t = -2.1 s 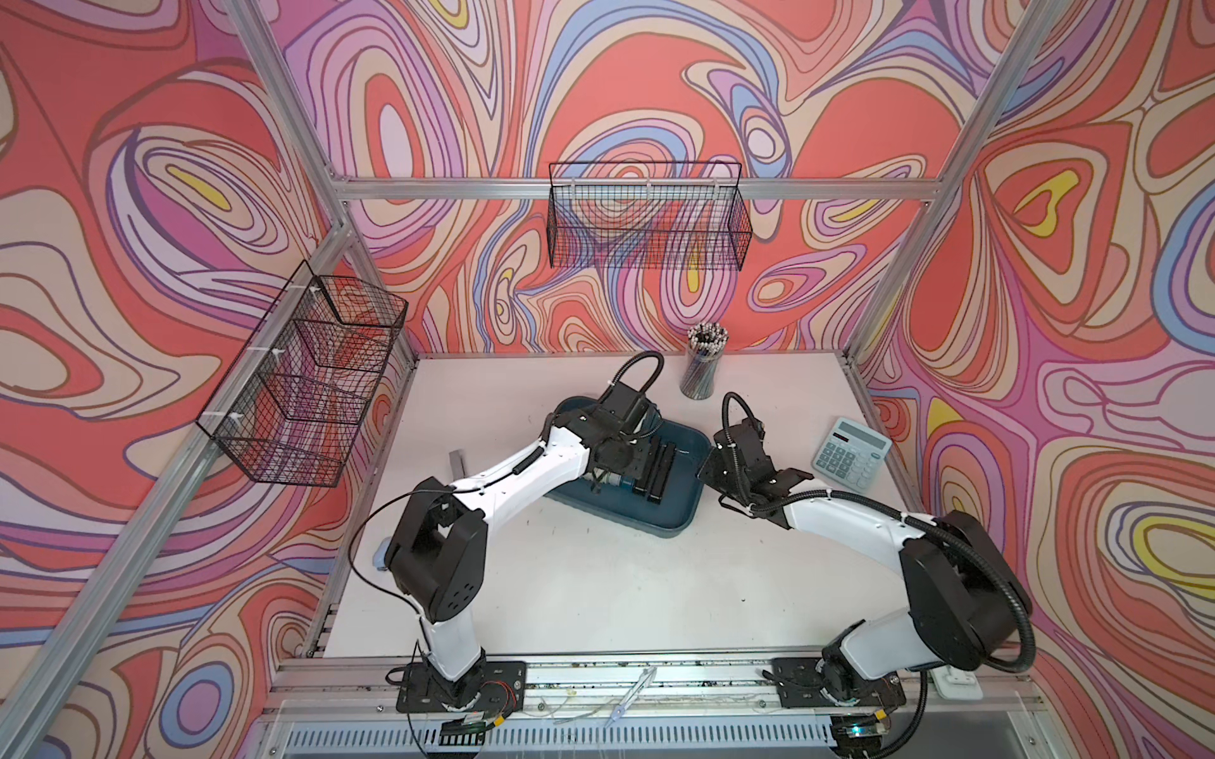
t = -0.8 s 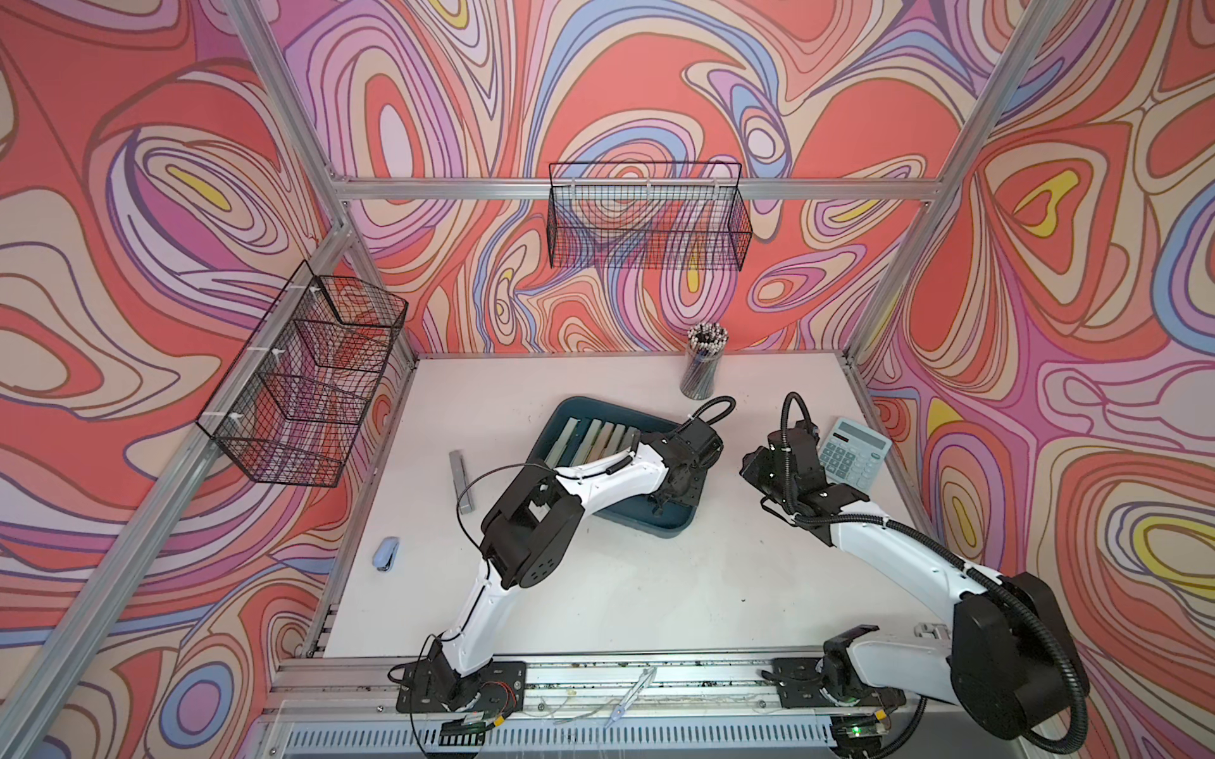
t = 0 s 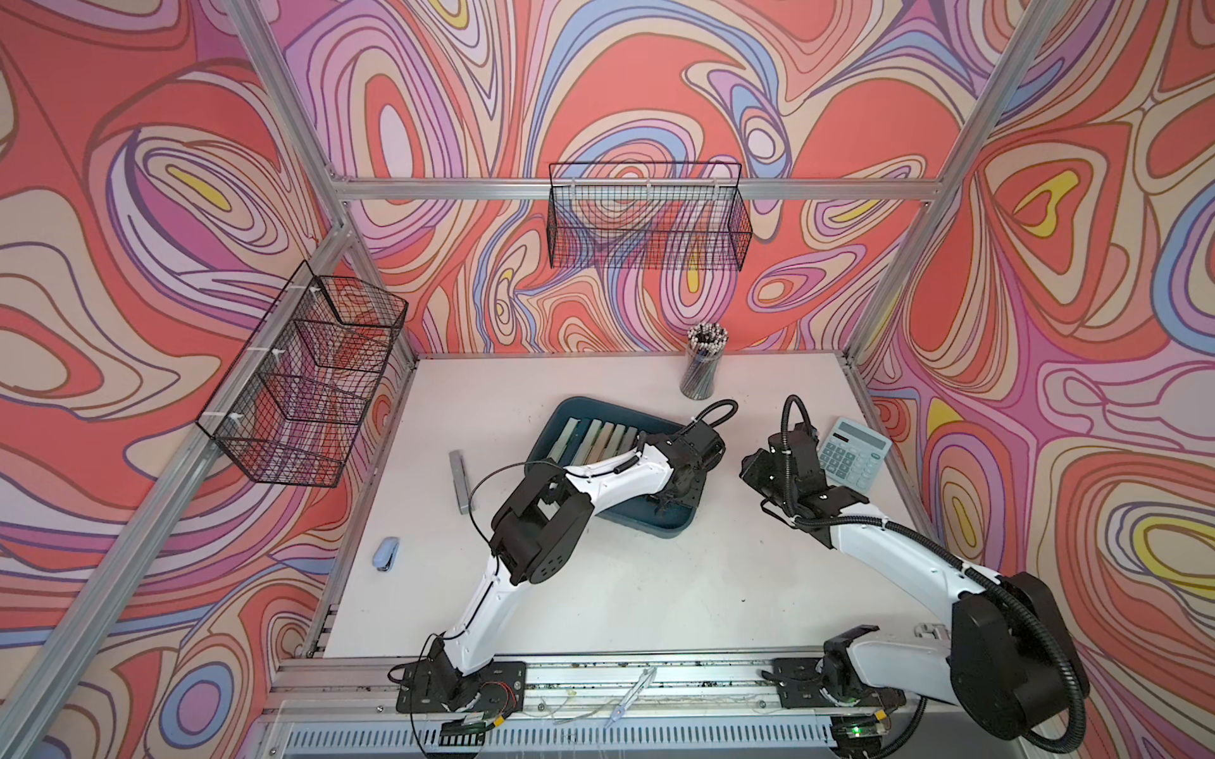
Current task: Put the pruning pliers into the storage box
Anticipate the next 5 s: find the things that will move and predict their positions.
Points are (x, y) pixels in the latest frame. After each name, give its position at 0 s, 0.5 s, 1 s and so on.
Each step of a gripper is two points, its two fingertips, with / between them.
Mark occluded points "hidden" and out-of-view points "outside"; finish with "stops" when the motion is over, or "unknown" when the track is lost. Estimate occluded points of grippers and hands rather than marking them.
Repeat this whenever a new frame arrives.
left gripper: (663, 484)/(681, 488) (615, 459)/(635, 465) (519, 464)/(544, 470) (501, 469)/(526, 474) (492, 474)/(517, 478) (483, 479)/(508, 483) (461, 485)/(485, 486) (450, 487)/(475, 486) (452, 488)/(472, 486) (454, 488)/(469, 486) (492, 469)/(508, 471)
right gripper: (742, 476)/(750, 459) (721, 467)/(729, 450) (686, 472)/(692, 457) (676, 472)/(681, 457) (669, 471)/(674, 456) (670, 468)/(675, 453) (679, 455)/(685, 440) (688, 451)/(693, 436) (690, 452)/(696, 437) (691, 454)/(697, 438) (700, 453)/(706, 438)

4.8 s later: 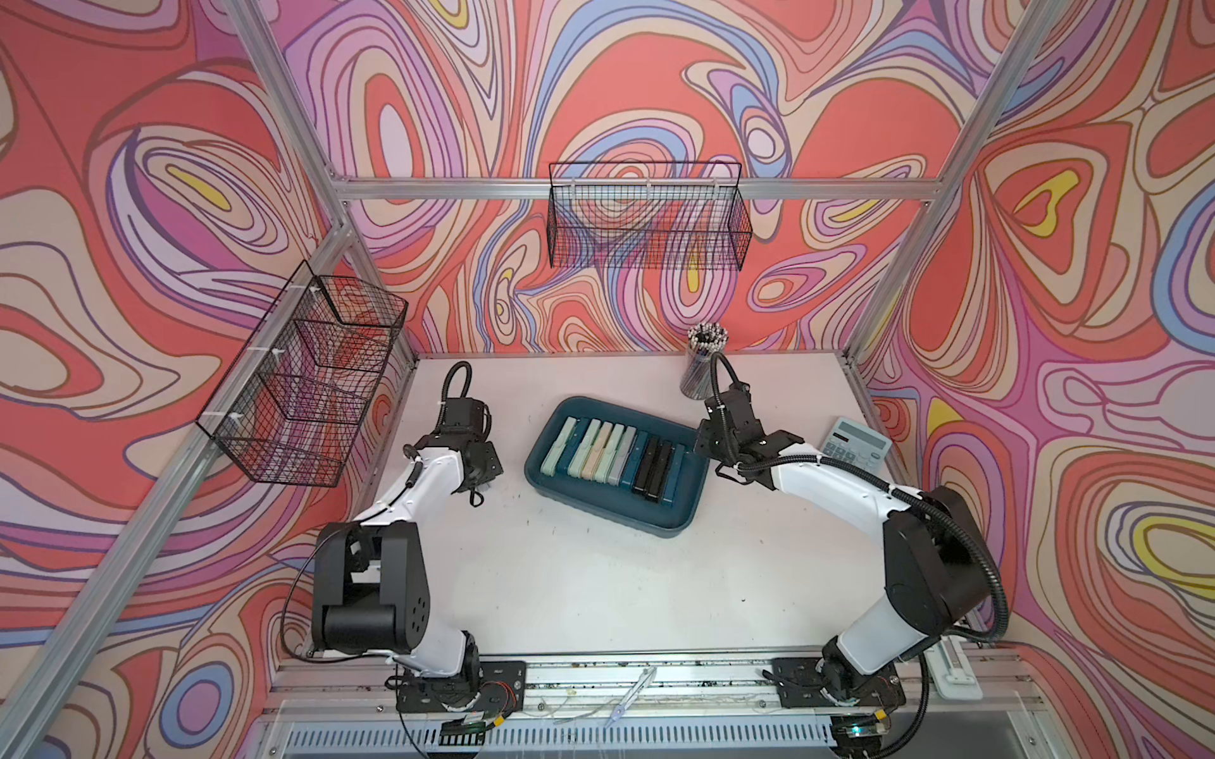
gray pruning pliers: hidden (559, 449) (653, 474) (667, 477) (680, 480) stops
left gripper: (463, 480)/(478, 480) (551, 452)/(566, 455) (645, 480)/(661, 484) (659, 482)/(675, 486) (672, 486)/(687, 490) (674, 486)/(689, 490) (673, 483)/(693, 488) (589, 460)/(611, 466) (512, 458)/(542, 447) (460, 470)/(500, 433) (453, 463)/(495, 429)
right gripper: (697, 452)/(702, 436) (708, 455)/(713, 440) (727, 455)/(735, 438) (729, 461)/(737, 444) (733, 463)/(740, 446) (735, 463)/(742, 446) (737, 463)/(745, 446) (750, 450)/(759, 432) (764, 455)/(785, 430) (778, 471)/(816, 439) (777, 453)/(821, 435)

